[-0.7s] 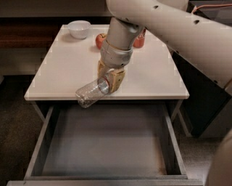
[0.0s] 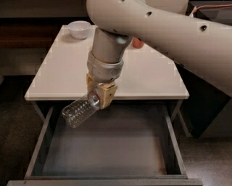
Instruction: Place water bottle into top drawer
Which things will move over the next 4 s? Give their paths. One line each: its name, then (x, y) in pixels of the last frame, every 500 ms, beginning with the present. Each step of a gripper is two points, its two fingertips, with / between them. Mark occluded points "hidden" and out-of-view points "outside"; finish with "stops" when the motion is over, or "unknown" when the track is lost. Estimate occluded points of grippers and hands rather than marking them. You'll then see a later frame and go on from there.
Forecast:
clear plastic water bottle: (87, 105) (88, 114) (89, 122) (91, 129) (97, 134) (101, 139) (101, 143) (102, 145) (104, 144)
robot gripper: (103, 108)/(90, 94) (102, 118)/(92, 103) (102, 128)/(93, 112) (103, 136)/(96, 120) (107, 141)/(101, 126) (111, 146)/(104, 132) (111, 149)/(104, 136) (111, 153)/(103, 137) (114, 159)/(102, 133)

